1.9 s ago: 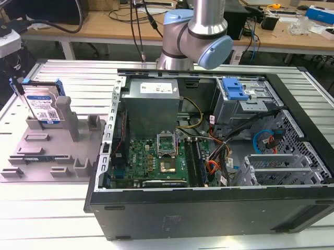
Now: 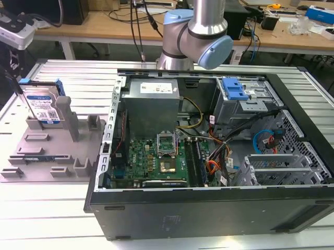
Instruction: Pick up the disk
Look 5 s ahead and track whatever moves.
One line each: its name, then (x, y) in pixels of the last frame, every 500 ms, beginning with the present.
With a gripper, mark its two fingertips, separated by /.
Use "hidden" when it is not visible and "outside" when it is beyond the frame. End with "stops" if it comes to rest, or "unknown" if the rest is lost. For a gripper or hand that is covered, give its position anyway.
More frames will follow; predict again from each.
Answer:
black robot gripper: (20, 94)/(0, 105) (20, 95)/(0, 108) (20, 95)/(2, 110) (21, 96)/(6, 112) (23, 96)/(11, 112) (23, 96)/(11, 112) (28, 87)/(18, 100) (32, 80)/(22, 92) (34, 74)/(24, 86) (32, 74)/(21, 86) (29, 74)/(18, 86)

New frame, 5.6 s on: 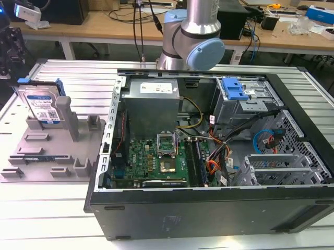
black robot gripper: (26, 74)/(15, 86) (29, 78)/(19, 89) (32, 81)/(22, 93) (33, 84)/(24, 95) (32, 86)/(25, 95) (30, 89)/(26, 96) (29, 91)/(27, 96) stops

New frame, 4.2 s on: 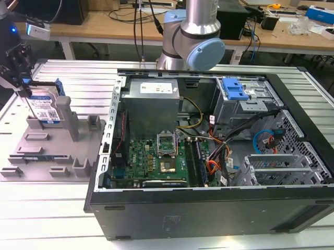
hard disk in blue caddy: (44, 104) (44, 104) (44, 103) (43, 101) (41, 97) (37, 90) (33, 80) (29, 71) (25, 62) (20, 48) (15, 37)
black robot gripper: (30, 93)/(28, 97) (30, 93)/(28, 97) (29, 92)/(27, 96) (28, 90)/(26, 94) (26, 85)/(23, 89) (21, 77)/(19, 81) (15, 65)/(13, 69) (9, 54)/(7, 58) (4, 43)/(2, 47) (0, 27)/(0, 31) (0, 13)/(0, 17)

